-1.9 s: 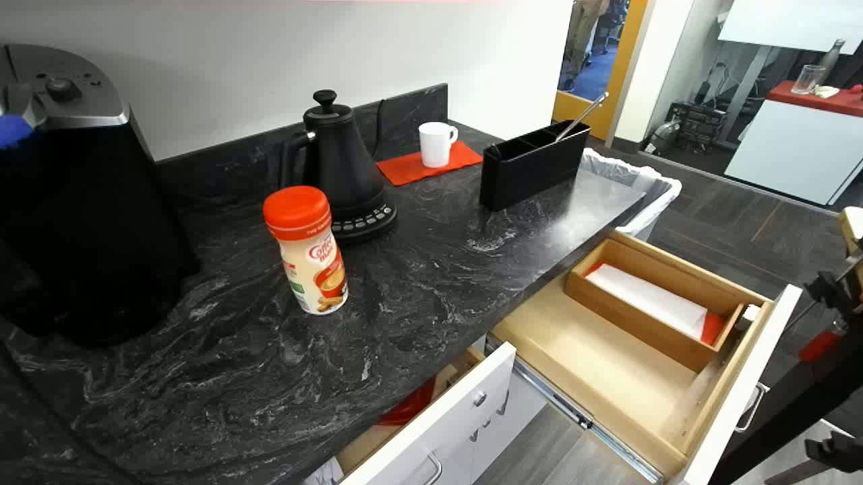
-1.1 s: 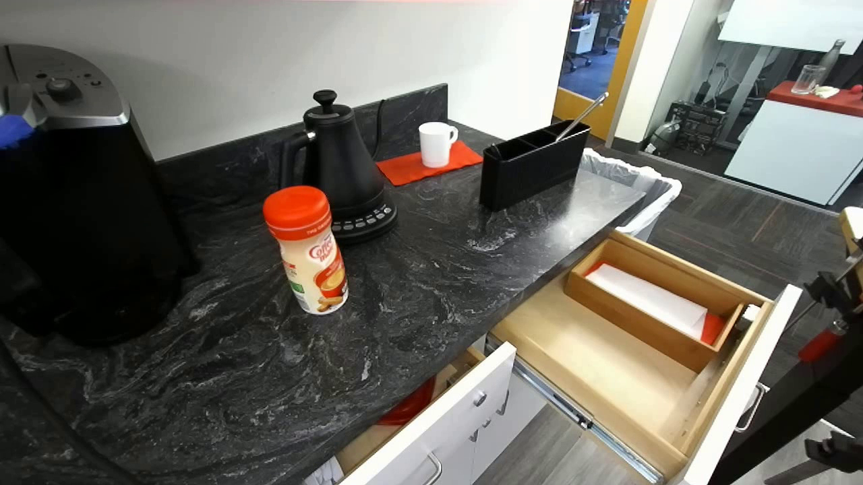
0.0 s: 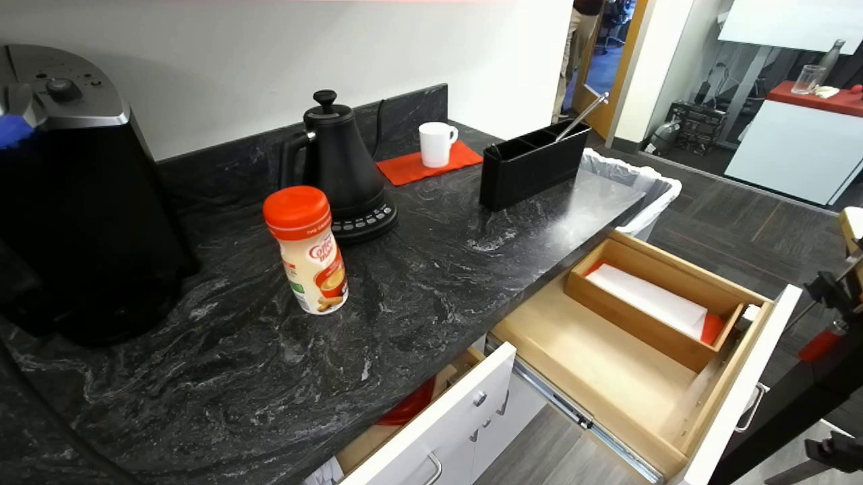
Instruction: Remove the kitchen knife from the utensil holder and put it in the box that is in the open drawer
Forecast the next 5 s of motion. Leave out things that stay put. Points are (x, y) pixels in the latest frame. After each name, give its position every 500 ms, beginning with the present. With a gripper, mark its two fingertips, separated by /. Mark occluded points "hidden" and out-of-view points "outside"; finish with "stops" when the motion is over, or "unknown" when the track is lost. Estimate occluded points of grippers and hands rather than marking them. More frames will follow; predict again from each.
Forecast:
gripper: outside outside (614, 9)/(597, 25) (604, 42)/(575, 52) (601, 60)/(565, 69) (610, 65)/(566, 72) (599, 86)/(547, 88) (592, 98)/(537, 99) (615, 95)/(561, 95) (637, 94)/(584, 91) (636, 93)/(585, 85)

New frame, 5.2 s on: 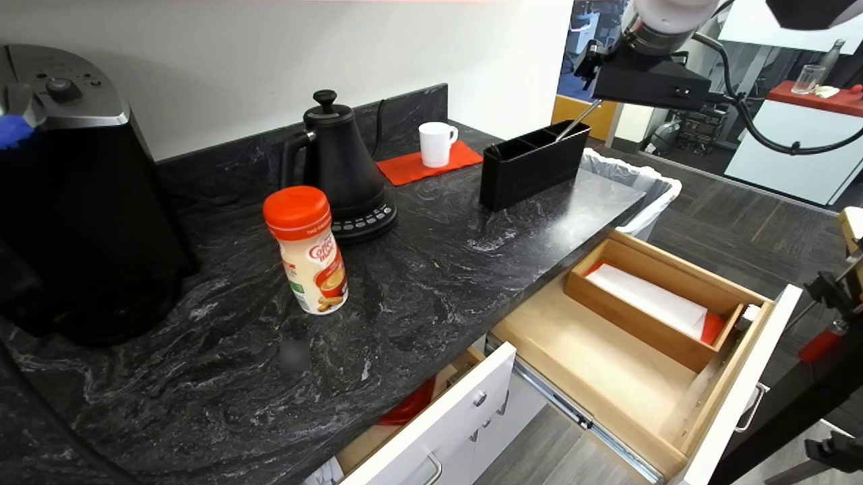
gripper: (637, 93)/(586, 87) (635, 95)/(585, 89) (632, 101)/(581, 97) (641, 104)/(593, 96) (632, 99)/(586, 88) (624, 107)/(578, 94) (615, 116)/(571, 103) (596, 122)/(574, 115) (581, 117)/(579, 116) (585, 112)/(582, 111) (588, 103)/(579, 98)

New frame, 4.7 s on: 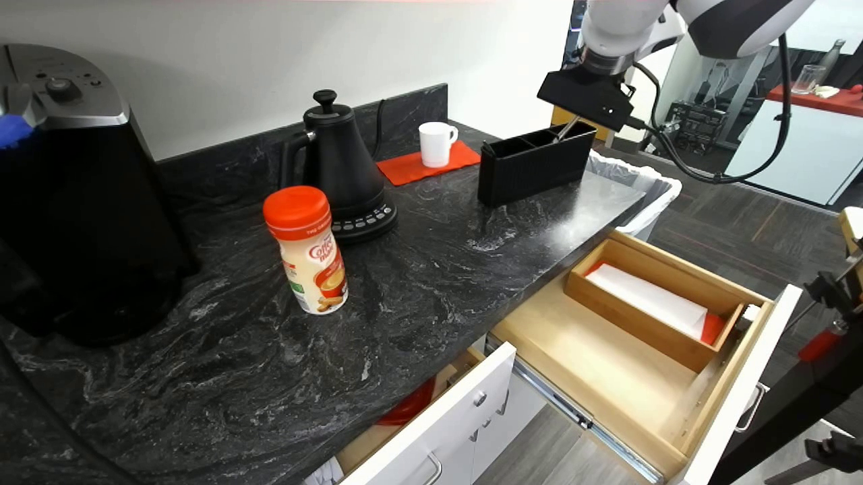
gripper: (586, 107)/(583, 106) (592, 104)/(575, 97) (606, 114)/(566, 103) (602, 121)/(556, 110) (603, 119)/(556, 109) (611, 115)/(565, 107) (599, 115)/(576, 111) (588, 112)/(586, 112) (594, 112)/(582, 110) (604, 102)/(568, 99) (615, 99)/(566, 96)

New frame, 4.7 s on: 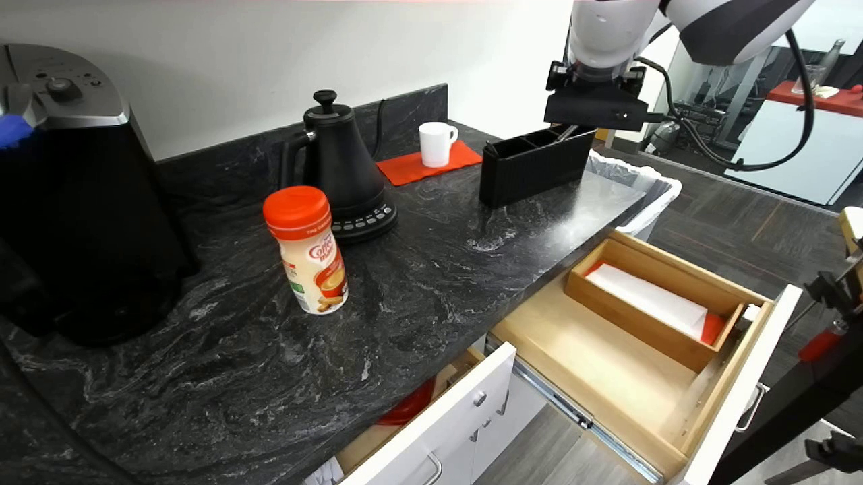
gripper: (611, 100)/(564, 96) (617, 100)/(570, 97) (606, 102)/(583, 100) (596, 100)/(589, 100) (596, 101)/(591, 101) (607, 103)/(578, 101) (608, 108)/(558, 105) (611, 108)/(561, 107) (639, 108)/(587, 115) (620, 101)/(574, 112) (616, 96)/(574, 107)

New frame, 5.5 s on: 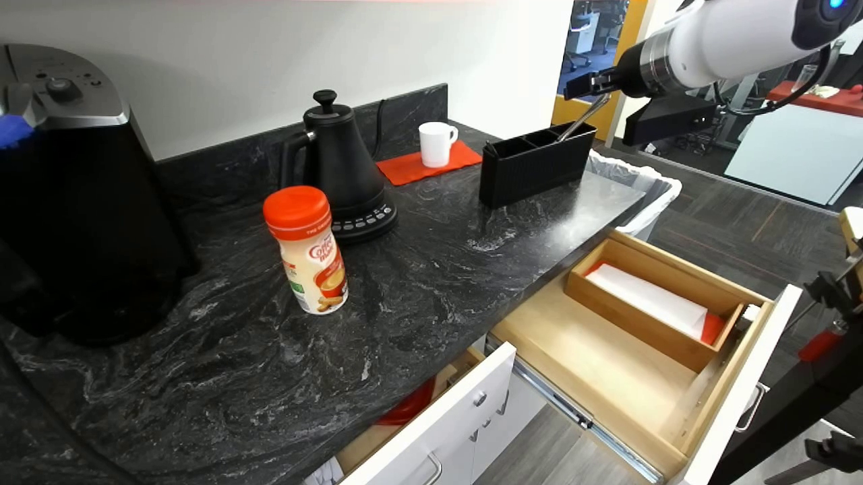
gripper: (606, 89)/(566, 97) (616, 96)/(579, 104) (649, 123)/(602, 128) (640, 106)/(592, 108) (635, 84)/(587, 84) (641, 79)/(593, 77) (605, 100)/(560, 99) (605, 129)/(562, 129) (605, 130)/(561, 130) (596, 126)/(553, 125) (583, 124)/(560, 124)

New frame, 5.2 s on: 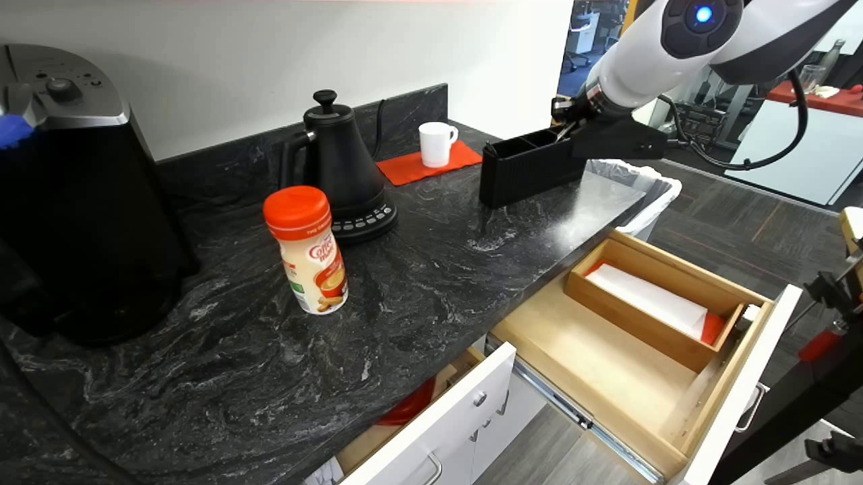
silver kitchen knife: (569, 128) (562, 128) (563, 119) (566, 93) (581, 51) (613, 76) (644, 108) (665, 152) (665, 178) (660, 200) (659, 220)
gripper: (578, 124)/(563, 124) (570, 115)/(562, 115) (571, 98)/(566, 98) (574, 69)/(569, 68) (589, 6)/(583, 6) (617, 20)/(610, 22) (643, 87)/(636, 90) (659, 132)/(653, 135) (652, 165)/(646, 167) (647, 174)/(641, 177) (647, 206)/(642, 208)

